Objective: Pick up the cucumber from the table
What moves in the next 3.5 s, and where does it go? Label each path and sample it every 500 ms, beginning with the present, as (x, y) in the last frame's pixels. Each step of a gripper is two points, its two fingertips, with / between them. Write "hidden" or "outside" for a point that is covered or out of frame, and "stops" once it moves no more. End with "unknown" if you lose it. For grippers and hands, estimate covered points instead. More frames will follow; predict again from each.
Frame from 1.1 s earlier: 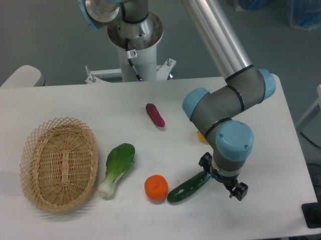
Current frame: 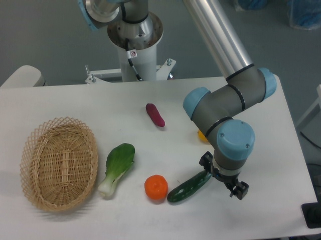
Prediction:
dark green cucumber: (189, 187) (189, 187) (189, 187) (189, 187) (192, 189) (201, 190) (219, 186) (227, 184)
gripper: (232, 193)/(210, 173) (215, 188)/(193, 169) (202, 203)/(181, 184) (201, 202)/(180, 183) (193, 195)/(187, 189) (198, 194)/(193, 191) (217, 188)/(213, 184) (230, 185)/(225, 181)

